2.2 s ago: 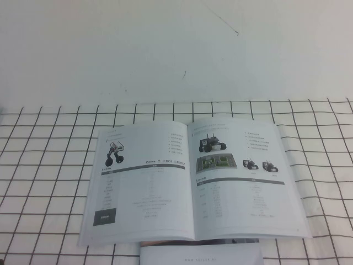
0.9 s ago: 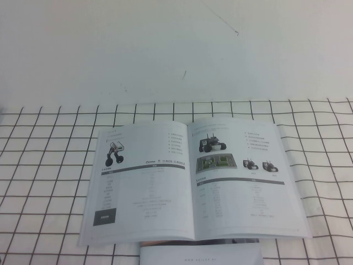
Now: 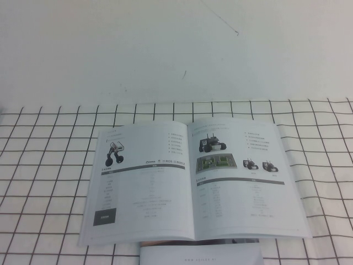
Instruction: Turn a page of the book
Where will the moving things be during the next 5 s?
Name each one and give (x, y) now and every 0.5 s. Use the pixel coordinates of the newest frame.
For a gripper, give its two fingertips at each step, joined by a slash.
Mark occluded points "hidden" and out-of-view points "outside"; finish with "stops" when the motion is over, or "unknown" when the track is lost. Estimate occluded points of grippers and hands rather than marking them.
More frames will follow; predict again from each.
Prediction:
printed book page: (243, 178) (243, 178) (243, 178) (243, 178) (243, 178) (243, 178) (243, 178) (243, 178) (240, 175) (236, 171) (229, 166)
robot's left gripper: outside outside outside (62, 151)/(62, 151) (140, 139)/(140, 139) (151, 181)/(151, 181) (153, 182)/(153, 182) (153, 188)/(153, 188) stops
robot's right gripper: outside outside outside outside outside (332, 151)/(332, 151) (280, 180)/(297, 173) (271, 187)/(290, 183) (273, 189)/(293, 185) (256, 180)/(274, 181) (237, 172)/(252, 175)

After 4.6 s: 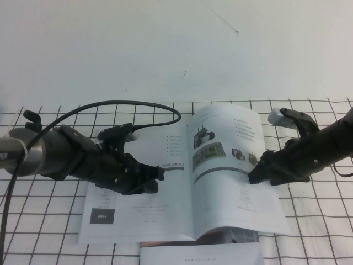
printed book page: (232, 168) (228, 165) (236, 170) (242, 175) (243, 176) (243, 176) (240, 174) (237, 172) (226, 164) (221, 157) (225, 158)
robot's left gripper: (154, 189)/(154, 189) (154, 189)/(154, 189) (153, 189)/(153, 189) (153, 189)/(153, 189) (154, 188)/(154, 188) (183, 189)/(183, 189) (164, 193)/(164, 193) (167, 199)/(167, 199) stops
robot's right gripper: (251, 179)/(269, 181) (235, 169)/(250, 173) (228, 156)/(242, 161) (229, 153)/(243, 158) (265, 182)/(284, 181) (270, 179)/(289, 177) (274, 184)/(293, 181) (267, 189)/(286, 189) (243, 171)/(259, 175) (232, 166)/(244, 171) (222, 147)/(229, 154)

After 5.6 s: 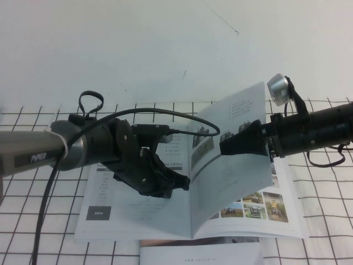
printed book page: (231, 158) (224, 150) (219, 148) (209, 142) (180, 156) (147, 175) (140, 178) stops
robot's left gripper: (168, 192)/(168, 192) (189, 204)/(189, 204) (244, 228)/(244, 228) (201, 205)/(201, 205) (172, 208)/(172, 208) (174, 219)/(174, 219) (186, 196)/(186, 196) (171, 164)/(171, 163) (172, 197)/(172, 197) (171, 160)/(171, 160) (139, 130)/(139, 130)
robot's right gripper: (223, 147)/(229, 153) (222, 135)/(229, 141) (219, 136)/(226, 142) (213, 138)/(219, 144) (216, 126)/(222, 130) (240, 160)/(242, 160) (256, 181)/(256, 181) (234, 169)/(234, 169) (236, 189)/(236, 189) (245, 161)/(245, 161) (352, 143)/(352, 143)

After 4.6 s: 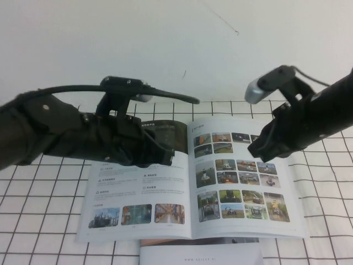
robot's left gripper: (170, 152)/(170, 152) (120, 128)/(120, 128) (45, 185)/(45, 185) (46, 194)/(46, 194) (62, 215)/(62, 215) (13, 236)/(13, 236) outside outside stops
robot's right gripper: (254, 148)/(254, 148) outside outside outside stops

